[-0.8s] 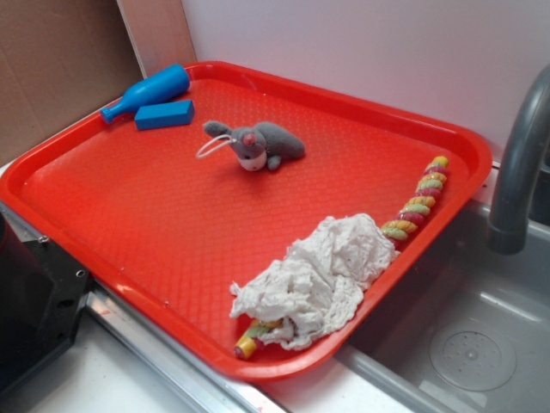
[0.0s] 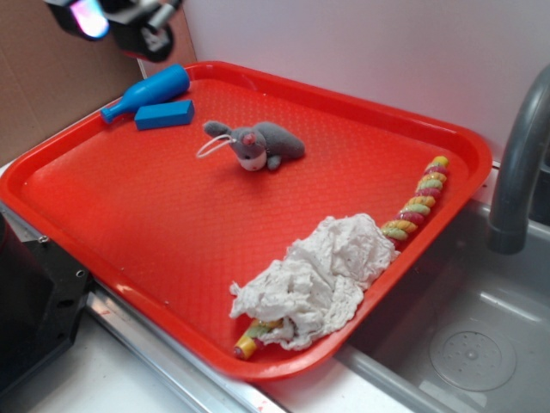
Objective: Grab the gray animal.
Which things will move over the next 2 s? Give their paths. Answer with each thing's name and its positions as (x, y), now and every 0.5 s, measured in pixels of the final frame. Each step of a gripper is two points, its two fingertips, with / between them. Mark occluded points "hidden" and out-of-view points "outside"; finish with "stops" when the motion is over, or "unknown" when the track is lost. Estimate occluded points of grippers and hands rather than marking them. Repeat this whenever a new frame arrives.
gray plush animal: (260, 145) (260, 145) (260, 145) (245, 156) (191, 136)
robot's right gripper: (89, 39)/(139, 53) (193, 96)/(250, 104) (226, 130)/(283, 132) (240, 159)/(292, 168) (196, 153)/(236, 167)

